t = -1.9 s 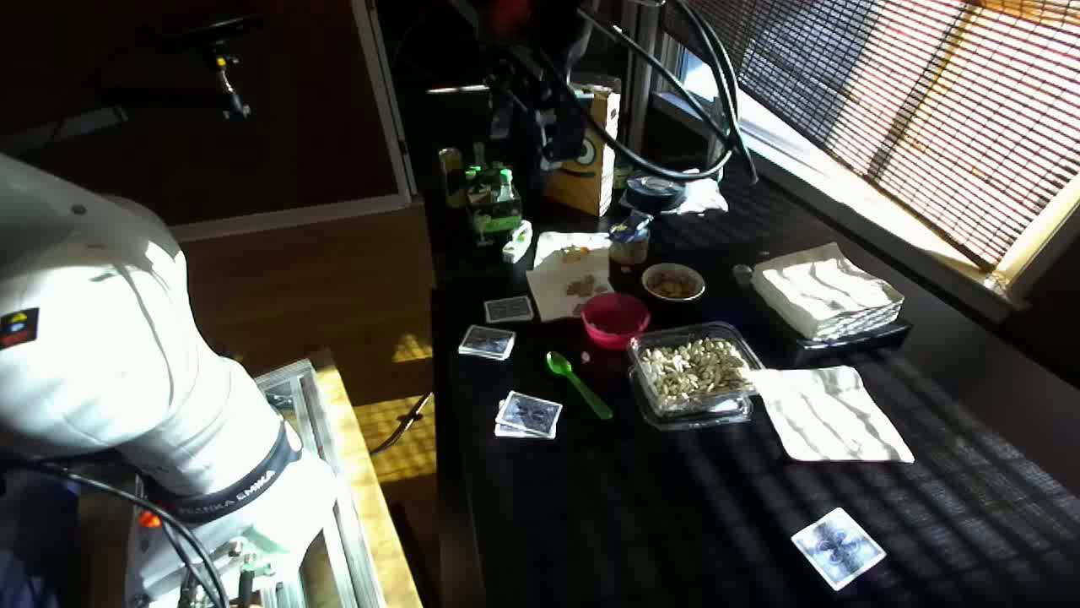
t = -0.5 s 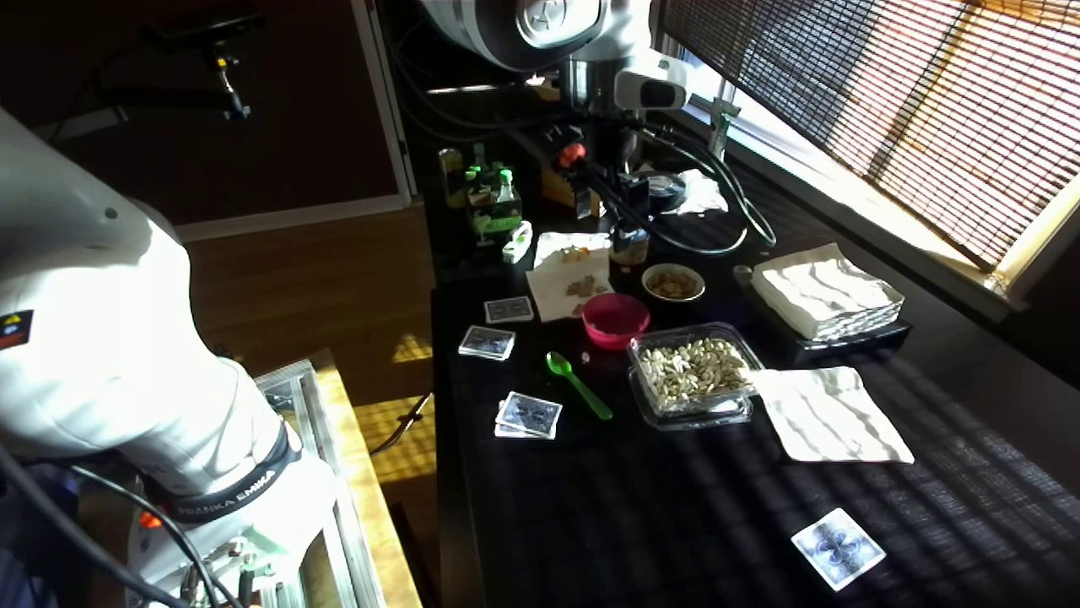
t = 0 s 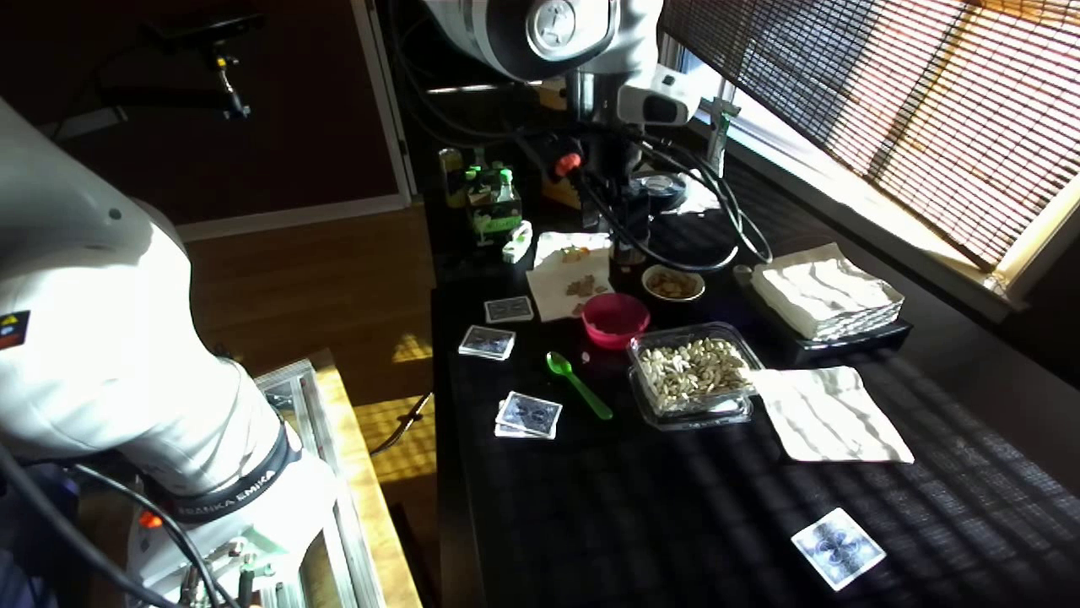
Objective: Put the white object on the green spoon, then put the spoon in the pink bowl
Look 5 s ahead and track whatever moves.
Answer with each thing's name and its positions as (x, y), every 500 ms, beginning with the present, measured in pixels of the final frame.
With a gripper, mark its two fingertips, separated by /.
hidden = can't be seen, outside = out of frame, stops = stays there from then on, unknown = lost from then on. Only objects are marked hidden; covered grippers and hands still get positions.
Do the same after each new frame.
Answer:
gripper: (625, 260)/(594, 226) (654, 282)/(634, 247) (693, 329)/(674, 292) (703, 357)/(687, 319) (699, 371)/(692, 332) (681, 382)/(686, 342) (682, 383)/(691, 344) (685, 385)/(699, 346) (699, 385)/(714, 345) (693, 391)/(709, 352) (689, 391)/(698, 369)

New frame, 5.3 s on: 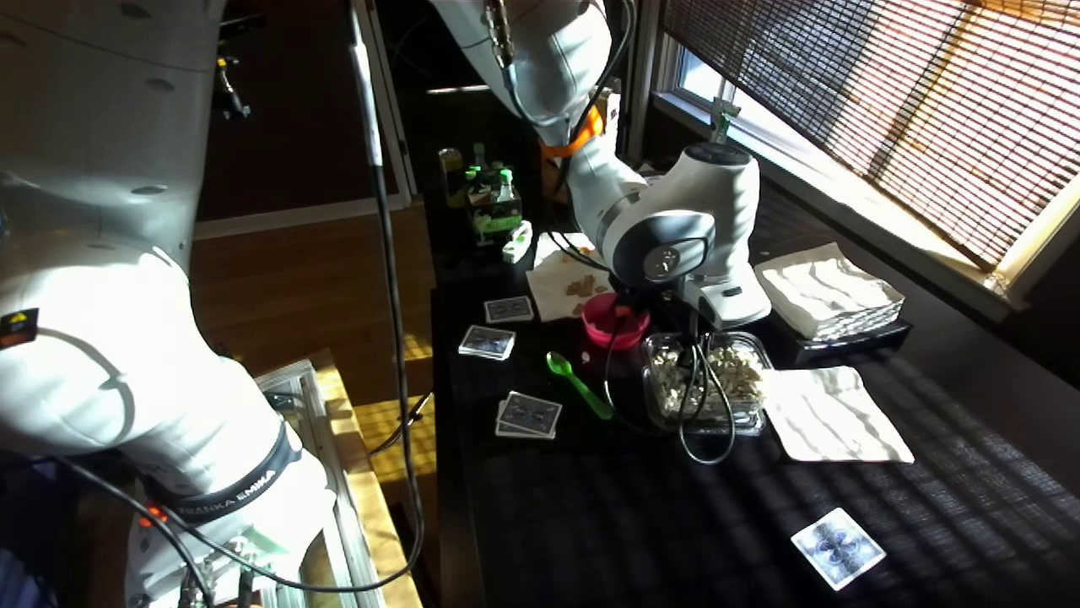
gripper: (694, 383)/(698, 372) (694, 386)/(699, 372) (695, 383)/(697, 375) (695, 381)/(698, 374) (701, 369)/(703, 362) (699, 362)/(700, 354) (679, 346)/(676, 338) (625, 330)/(619, 324) (577, 342)/(570, 336) (554, 351)/(547, 346) (549, 357)/(542, 352)

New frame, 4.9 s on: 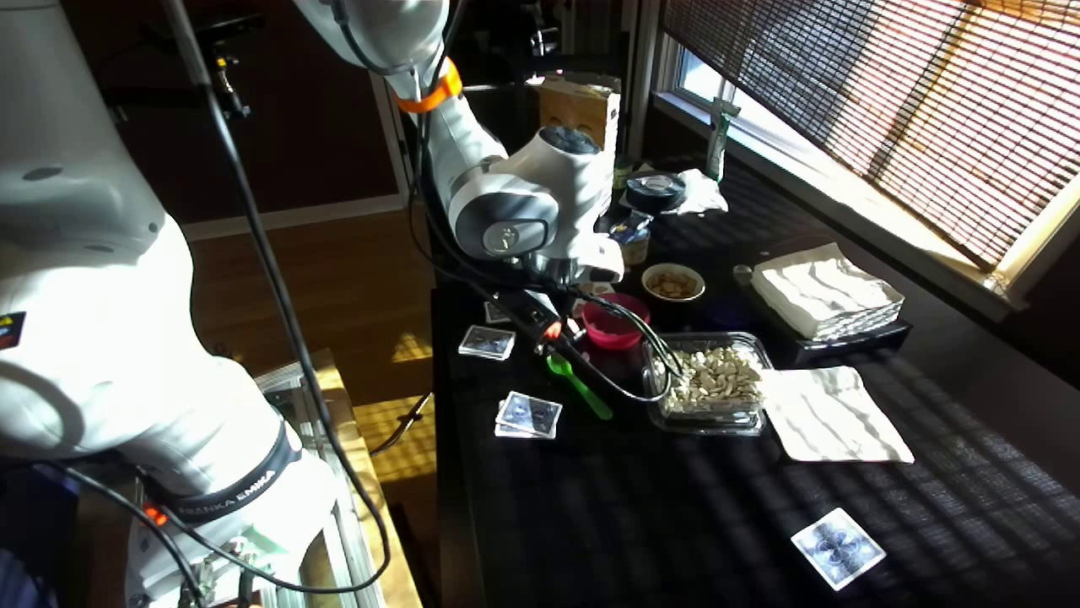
gripper: (548, 354)/(541, 349) (558, 358)/(551, 352) (561, 363)/(555, 357) (565, 366)/(559, 359) (566, 366)/(561, 359) (574, 374)/(555, 353) (582, 376)/(551, 343) (577, 376)/(556, 337) (569, 386)/(567, 344) (561, 390)/(578, 351) (570, 396)/(592, 359)

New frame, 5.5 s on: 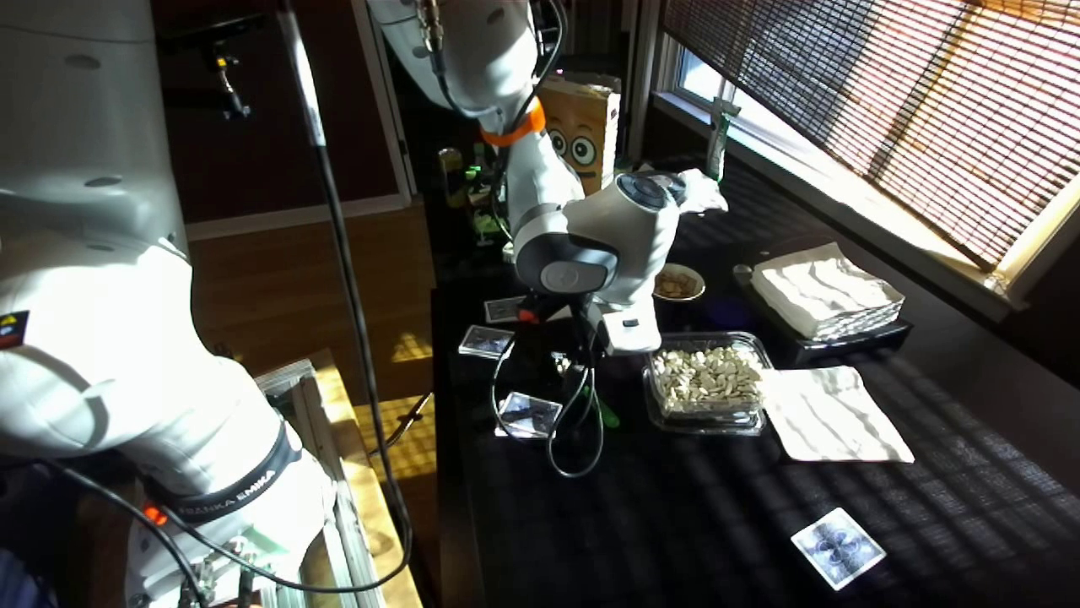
green plastic spoon: (587, 392) (587, 392) (588, 391) (589, 388) (590, 388) (597, 384) (591, 364) (590, 337) (601, 307) (611, 276) (631, 260)
pinch of white seeds: (565, 367) (565, 367) (564, 368) (559, 373) (559, 373) (565, 369) (559, 347) (558, 320) (567, 294) (576, 267) (596, 258)
gripper: (575, 398)/(596, 367) (580, 395)/(593, 376) (579, 398)/(594, 376) (584, 392)/(589, 385) (586, 391)/(590, 384) (593, 389)/(597, 383) (585, 366)/(589, 360) (578, 344)/(583, 339) (584, 314)/(589, 309) (601, 280)/(605, 274) (629, 262)/(631, 256)

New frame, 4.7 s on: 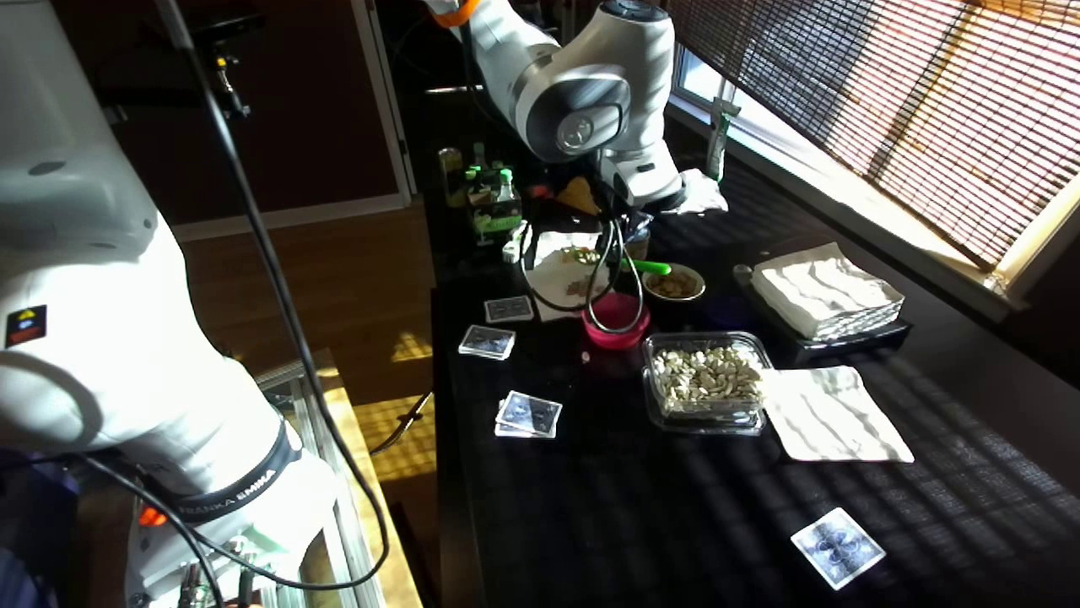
green plastic spoon: (616, 262) (641, 259) (651, 260) (651, 251) (660, 249) (664, 253) (662, 263) (655, 275) (650, 282) (650, 284) hidden
pinch of white seeds: (580, 255) (608, 262) (621, 268) (623, 263) (634, 267) (642, 273) hidden hidden (621, 321) (618, 323) hidden
gripper: (615, 267)/(618, 261) (636, 267)/(637, 261) (649, 268)/(648, 261) (646, 258)/(643, 252) (655, 265)/(651, 259) (658, 266)/(653, 260) (657, 265)/(651, 259) (649, 269)/(643, 264) (641, 265)/(635, 260) (638, 257)/(632, 251) (637, 245)/(631, 240)

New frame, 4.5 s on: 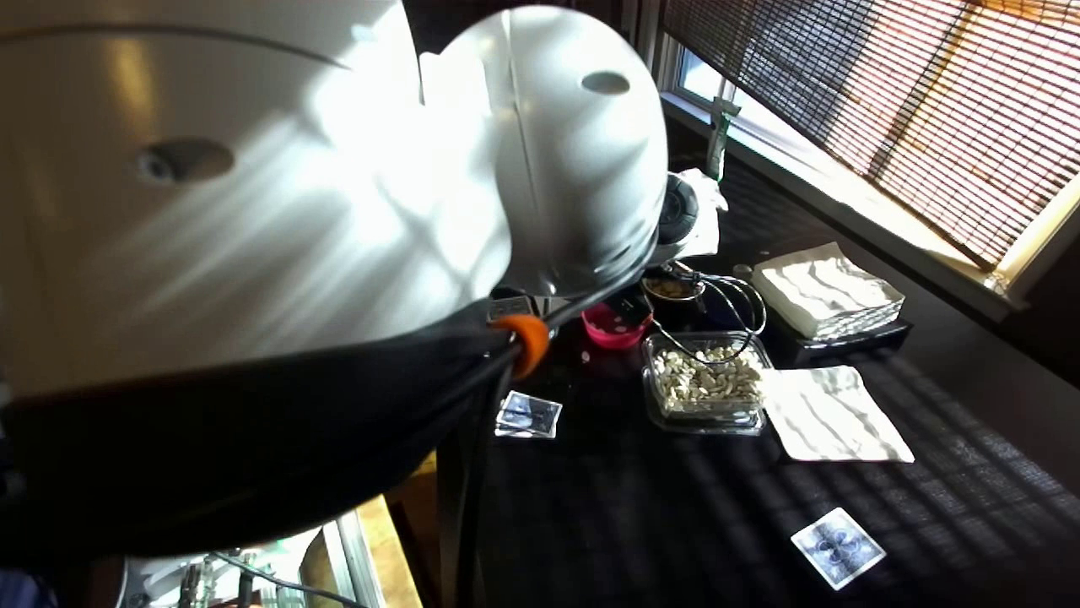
green plastic spoon: (650, 284) hidden hidden (641, 247) (630, 244) (608, 274) (586, 321) (583, 343) (586, 350) (589, 356) (592, 361)
gripper: (638, 257)/(632, 252) (637, 246)/(630, 241) (638, 241)/(632, 236) (630, 235)/(624, 228) (624, 239)/(619, 232) (615, 273)/(612, 266) (585, 328)/(582, 321) (581, 349)/(580, 342) (587, 353)/(586, 347) (589, 355)/(589, 348) (592, 367)/(592, 361)

